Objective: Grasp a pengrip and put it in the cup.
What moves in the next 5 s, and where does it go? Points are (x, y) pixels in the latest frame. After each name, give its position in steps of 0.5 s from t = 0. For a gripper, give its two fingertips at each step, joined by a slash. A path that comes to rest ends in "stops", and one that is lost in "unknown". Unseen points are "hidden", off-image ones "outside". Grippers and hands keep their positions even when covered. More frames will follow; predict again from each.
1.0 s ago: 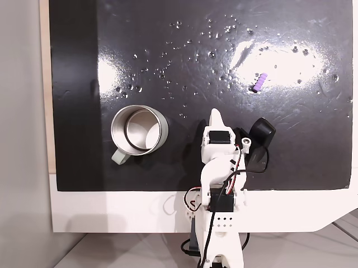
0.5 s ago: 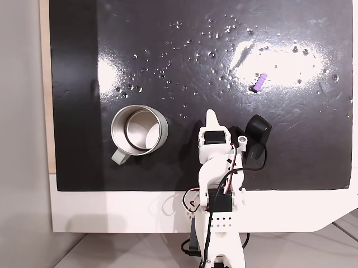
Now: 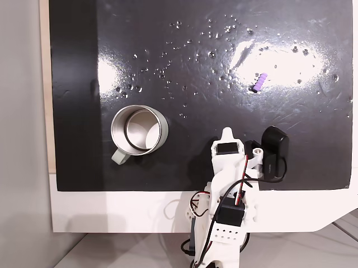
gripper: (230, 134)/(230, 134) (266, 155)/(266, 155) (279, 151)/(279, 151) (294, 106)/(292, 101) (280, 85)/(268, 66) (263, 84)/(252, 71) (264, 85)/(264, 85) (262, 53)/(261, 52) (184, 95)/(184, 95) (150, 133)/(150, 133) (146, 134)/(125, 121)

